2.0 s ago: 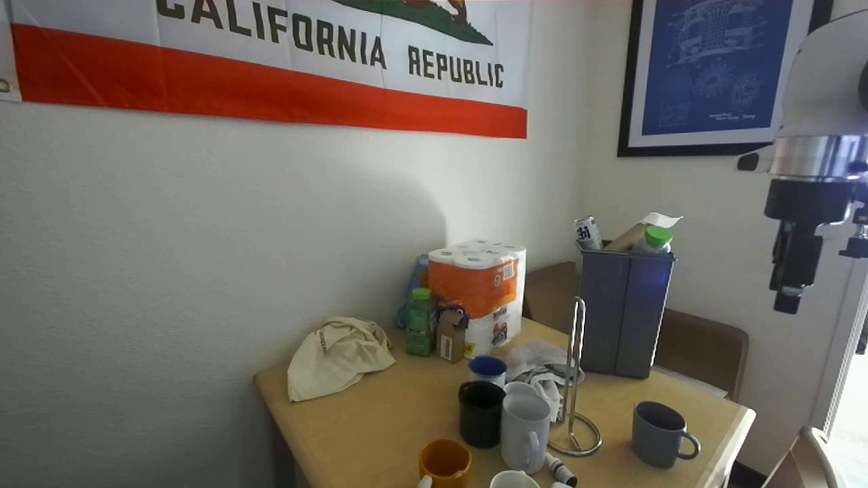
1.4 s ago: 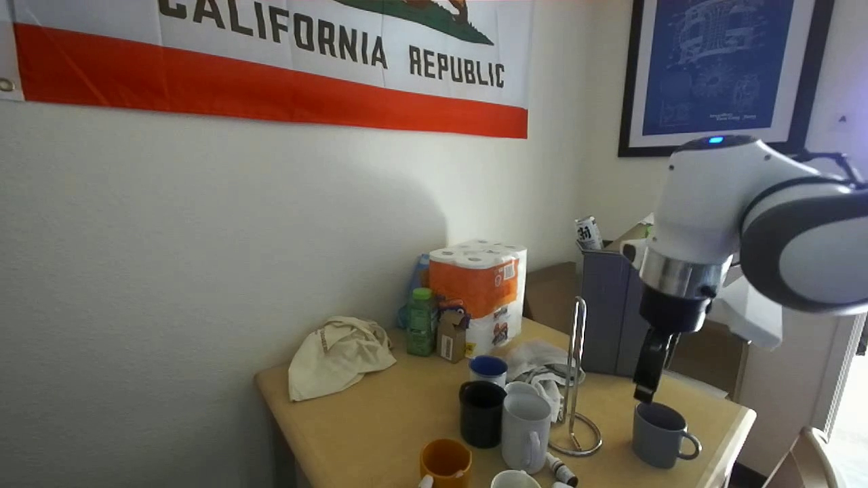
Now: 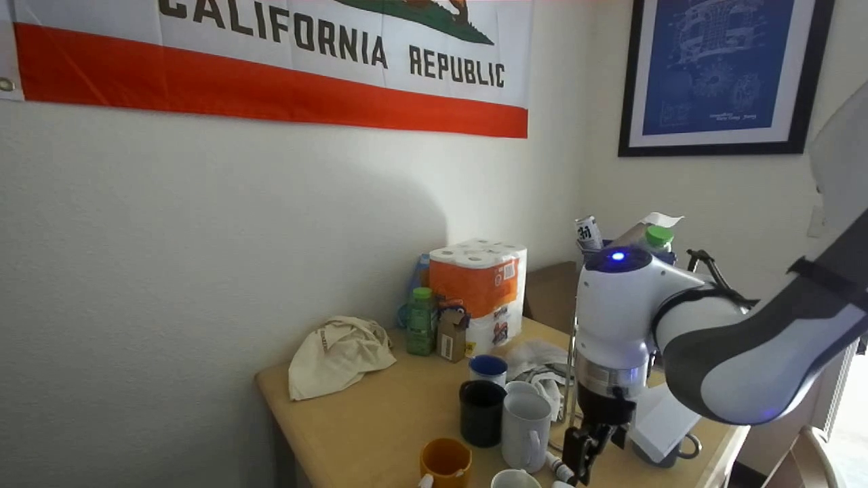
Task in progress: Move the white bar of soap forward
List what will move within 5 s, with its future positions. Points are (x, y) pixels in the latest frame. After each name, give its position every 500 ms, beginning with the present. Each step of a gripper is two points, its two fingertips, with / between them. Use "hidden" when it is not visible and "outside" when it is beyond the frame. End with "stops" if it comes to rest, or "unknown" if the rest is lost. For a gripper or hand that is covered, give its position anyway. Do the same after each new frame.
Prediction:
white bar of soap: (562, 487) hidden hidden hidden hidden hidden hidden hidden hidden hidden (519, 430)
gripper: (615, 445)/(582, 477) (610, 468)/outside (603, 483)/outside outside outside outside outside outside (576, 481)/(550, 482) (564, 444)/(538, 448) (528, 427)/(504, 433)

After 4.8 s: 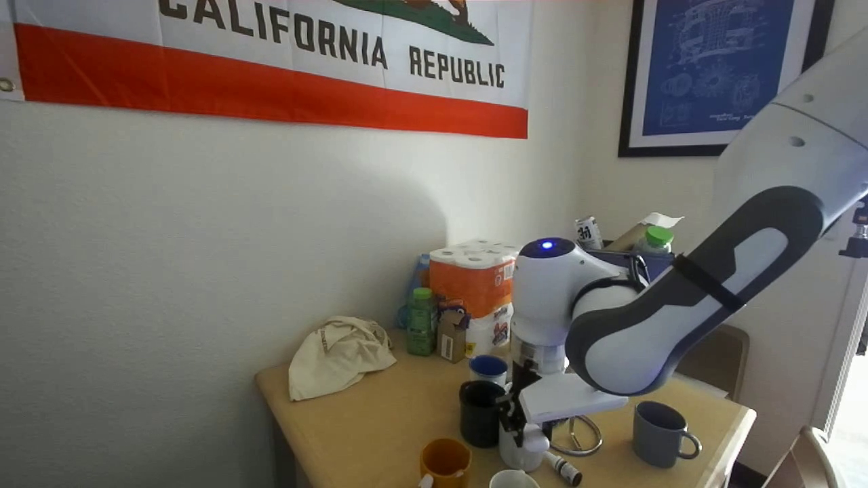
white bar of soap: (534, 439) (496, 417) (453, 410) hidden hidden hidden hidden hidden hidden (433, 434) (433, 434)
gripper: (543, 436)/(519, 441) (505, 414)/(481, 420) (466, 407)/(444, 415) (442, 399)/(421, 404) (437, 403)/(415, 405) (437, 413)/(416, 413) (441, 417)/(420, 417) (442, 425)/(421, 425) (448, 426)/(416, 426) (444, 415)/(404, 413) (440, 382)/(399, 382)

